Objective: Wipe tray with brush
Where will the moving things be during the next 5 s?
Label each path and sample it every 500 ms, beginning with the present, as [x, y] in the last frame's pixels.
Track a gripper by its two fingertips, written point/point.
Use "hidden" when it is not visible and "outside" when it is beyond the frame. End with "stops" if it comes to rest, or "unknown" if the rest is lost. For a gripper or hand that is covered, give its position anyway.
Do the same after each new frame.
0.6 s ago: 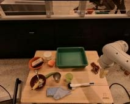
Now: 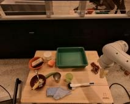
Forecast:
robot's right gripper: [101, 76]/[98, 61] [101, 76]/[98, 61] [101, 77]/[97, 62] [101, 83]/[96, 67] [100, 88]/[94, 72] [98, 91]/[92, 75] [97, 93]/[90, 77] [96, 95]/[89, 79] [95, 96]/[88, 80] [94, 96]/[87, 81] [93, 97]/[86, 82]

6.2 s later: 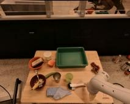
robot's right gripper: [91, 99]/[84, 84] [91, 100]/[84, 85] [90, 101]/[84, 86] [89, 96]/[82, 81] [88, 94]/[83, 79] [88, 95]/[83, 80] [89, 96]/[83, 81] [89, 96]/[84, 83] [89, 95]/[84, 84] [88, 93]/[86, 88] [88, 92]/[88, 90]

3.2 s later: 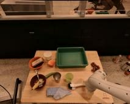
white dish brush with black bristles: [80, 85] [81, 85] [81, 84] [81, 83] [81, 83] [81, 82] [81, 82] [81, 81] [81, 80] [81, 80] [81, 79]
robot's right gripper: [89, 96]/[83, 82] [89, 96]/[84, 83] [89, 95]/[86, 87] [88, 93]/[87, 90] [88, 91]/[88, 90] [89, 90]/[88, 89] [89, 88]/[89, 87] [90, 86]/[90, 85] [90, 84]/[90, 83] [90, 82]/[90, 80] [89, 79]/[89, 78]

